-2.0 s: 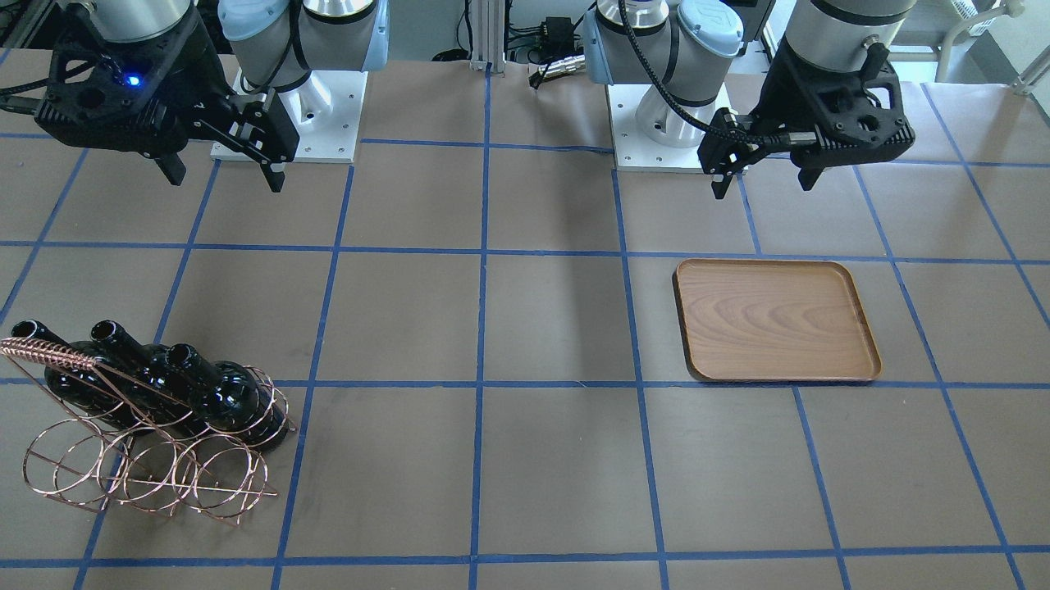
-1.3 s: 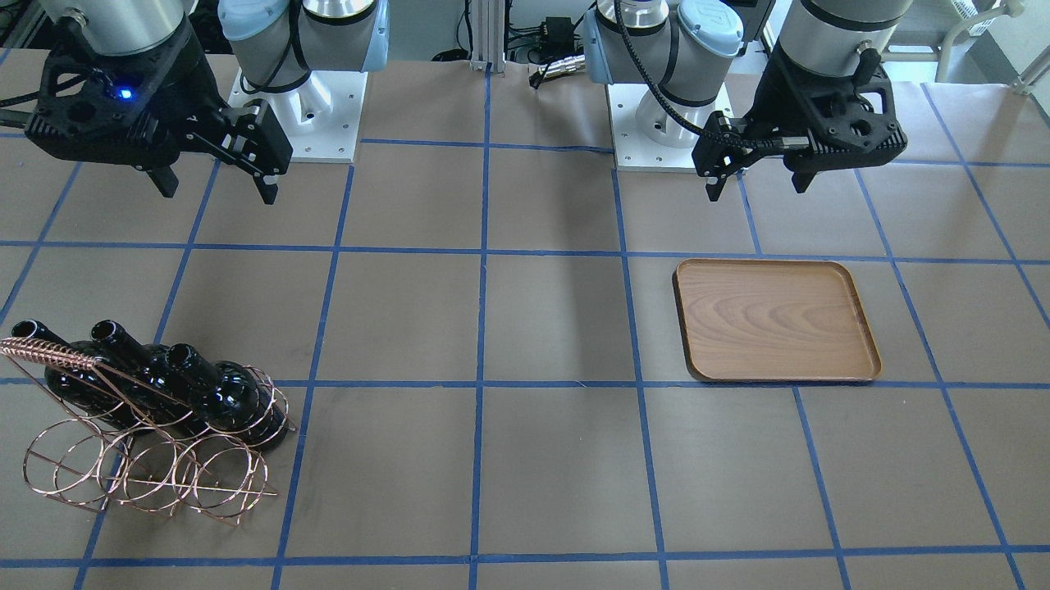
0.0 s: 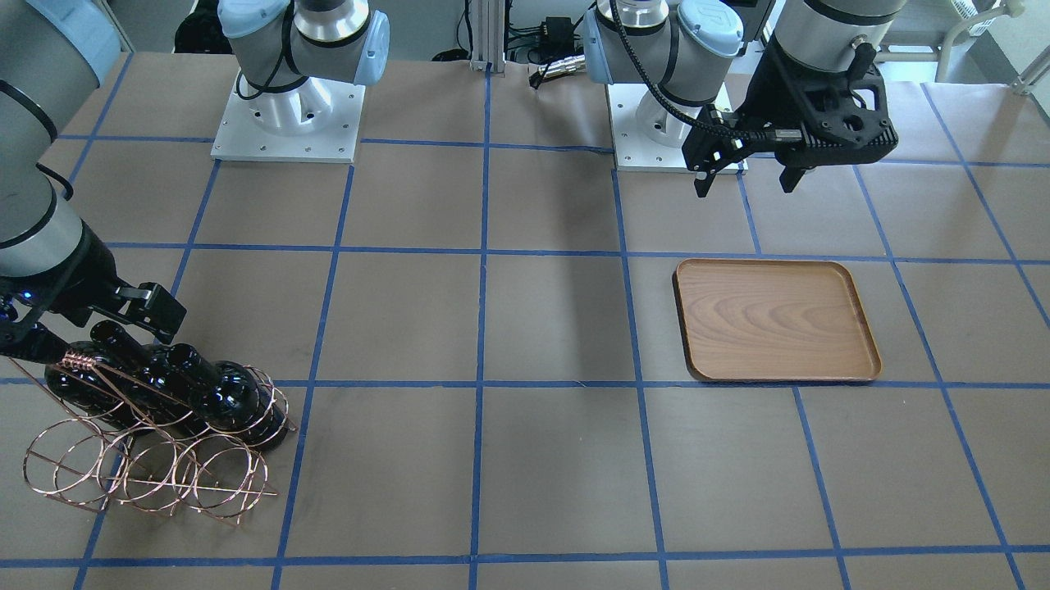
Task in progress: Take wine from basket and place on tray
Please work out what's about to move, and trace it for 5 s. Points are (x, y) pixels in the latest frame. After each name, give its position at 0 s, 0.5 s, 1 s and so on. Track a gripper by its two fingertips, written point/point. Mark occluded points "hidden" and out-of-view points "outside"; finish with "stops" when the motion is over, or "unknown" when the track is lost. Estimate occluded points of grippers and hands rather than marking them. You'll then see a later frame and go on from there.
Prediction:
dark wine bottle: (157, 382) (157, 382) (157, 382) (151, 370) (152, 347) (277, 239) (435, 235) (522, 269) (541, 292) (555, 308) (555, 308)
robot's right gripper: (165, 335)/(85, 319) (154, 354)/(81, 340) (148, 352)/(98, 344) (138, 351)/(108, 347) (107, 300)/(73, 296) (209, 158)/(177, 151) (458, 178)/(433, 169) (548, 238)/(526, 228) (553, 257)/(531, 247) (575, 273)/(527, 256) (472, 273)/(397, 256)

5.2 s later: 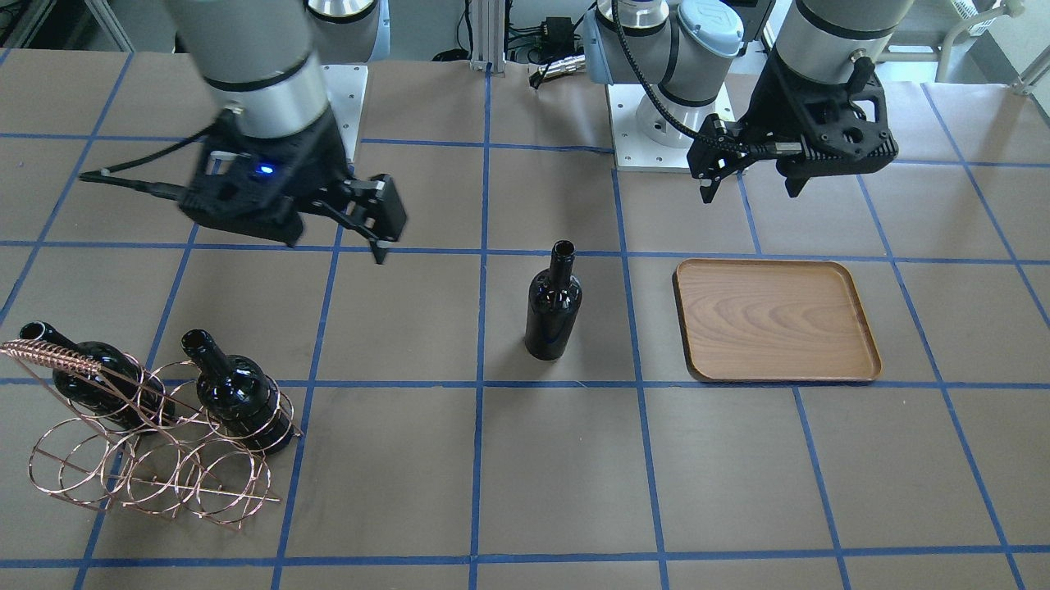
dark wine bottle: (555, 308) (555, 308) (555, 308) (555, 308) (555, 308) (555, 308) (554, 308) (553, 308) (618, 307) (693, 303) (790, 291)
robot's left gripper: (785, 192)/(707, 198) (705, 215)/(626, 213) (619, 255)/(542, 245) (597, 270)/(527, 259) (591, 280)/(531, 270) (577, 282)/(539, 276) (579, 279)/(541, 273) (571, 278)/(548, 274) (596, 274)/(571, 270) (744, 268)/(717, 264) (839, 260)/(813, 257)
robot's right gripper: (378, 253)/(297, 238) (269, 175)/(180, 161) (270, 189)/(183, 176) (269, 194)/(181, 182) stops

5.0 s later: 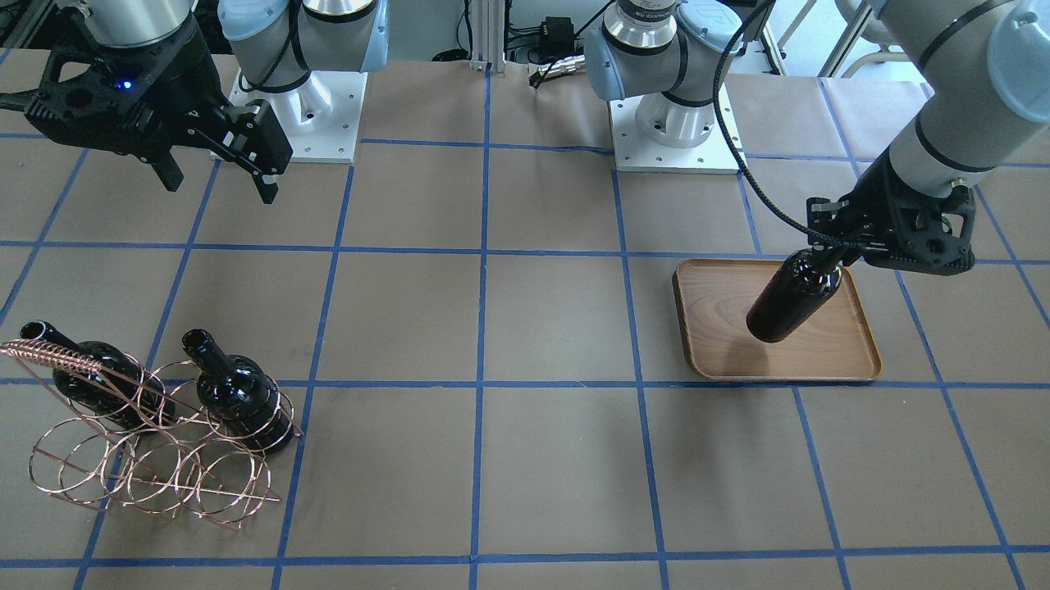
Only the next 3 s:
robot's left gripper: (842, 259)/(816, 256) (857, 257)/(834, 253) (857, 263)/(835, 259) (877, 262)/(829, 256) (899, 251)/(826, 248) (808, 225)/(728, 226) (732, 201)/(651, 193)

